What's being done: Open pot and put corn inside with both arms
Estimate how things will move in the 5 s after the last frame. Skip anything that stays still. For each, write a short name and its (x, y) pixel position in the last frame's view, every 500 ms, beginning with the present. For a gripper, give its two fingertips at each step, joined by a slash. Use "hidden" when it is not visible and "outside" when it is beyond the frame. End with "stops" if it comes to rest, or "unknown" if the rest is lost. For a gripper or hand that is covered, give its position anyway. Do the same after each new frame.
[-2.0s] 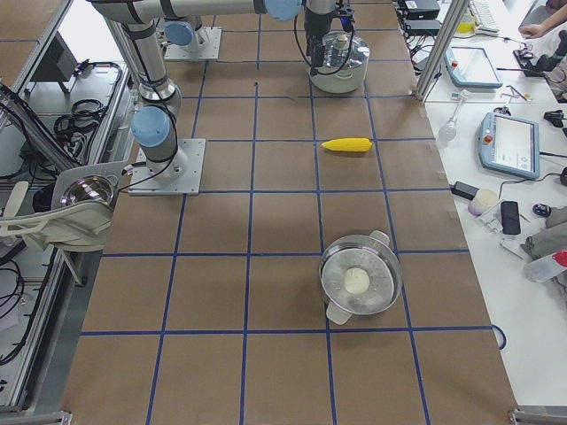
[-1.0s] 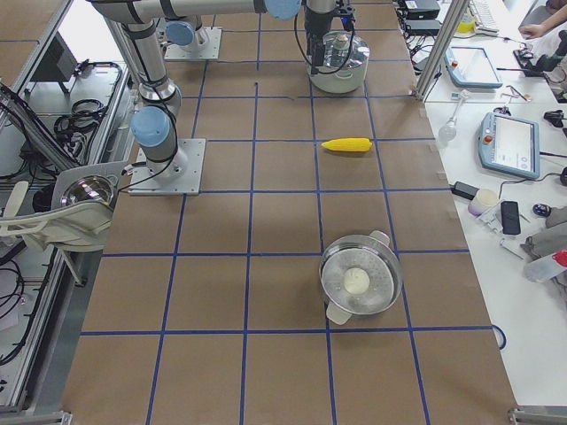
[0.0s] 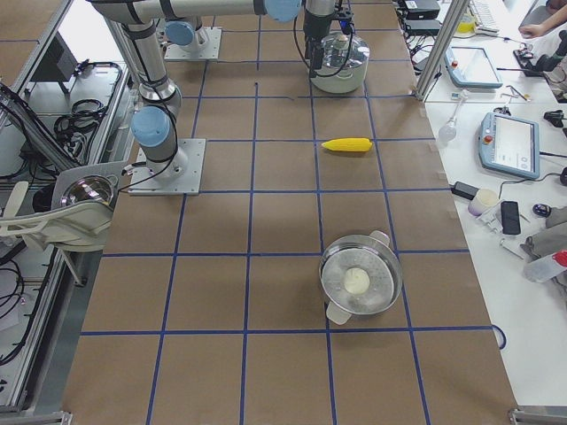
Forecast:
yellow corn cob: (347, 145) (347, 145) (347, 145) (347, 145) (347, 145) (347, 145) (347, 145) (347, 145) (353, 136) (356, 117) (354, 73)
robot's left gripper: outside outside outside outside (327, 0)/(330, 12) (340, 18)/(343, 30) (341, 29)/(344, 41) (341, 34)/(344, 46) (342, 37)/(344, 46) (343, 32)/(345, 39) (342, 9)/(344, 16)
robot's right gripper: (308, 60)/(312, 77) (309, 62)/(313, 78) (311, 64)/(315, 81) (330, 82)/(334, 99) (341, 106)/(345, 122) (344, 126)/(348, 142) (344, 138)/(346, 154) (346, 140)/(346, 153) (350, 140)/(350, 146) (356, 121)/(357, 127) (352, 73)/(353, 79)

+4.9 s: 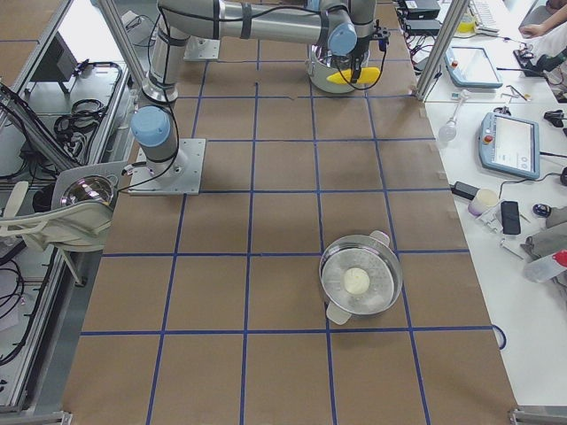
yellow corn cob: (354, 76) (349, 52) (347, 38) (344, 46) (339, 54) (337, 59) (338, 61) stops
glass pot lid: (341, 39) hidden hidden hidden hidden (304, 25) (303, 28) stops
robot's left gripper: (342, 13)/(344, 19) outside outside (320, 3)/(320, 9) (313, 12)/(313, 18) (309, 16)/(310, 22) (309, 18)/(309, 23) (310, 13)/(311, 23) outside/(316, 4) outside outside
robot's right gripper: (353, 78)/(353, 84) (346, 50)/(346, 55) (346, 41)/(347, 46) (343, 47)/(344, 52) (341, 43)/(343, 53) (337, 32)/(340, 47) (336, 30)/(337, 45) (332, 50)/(334, 67) (323, 60)/(325, 77) stops

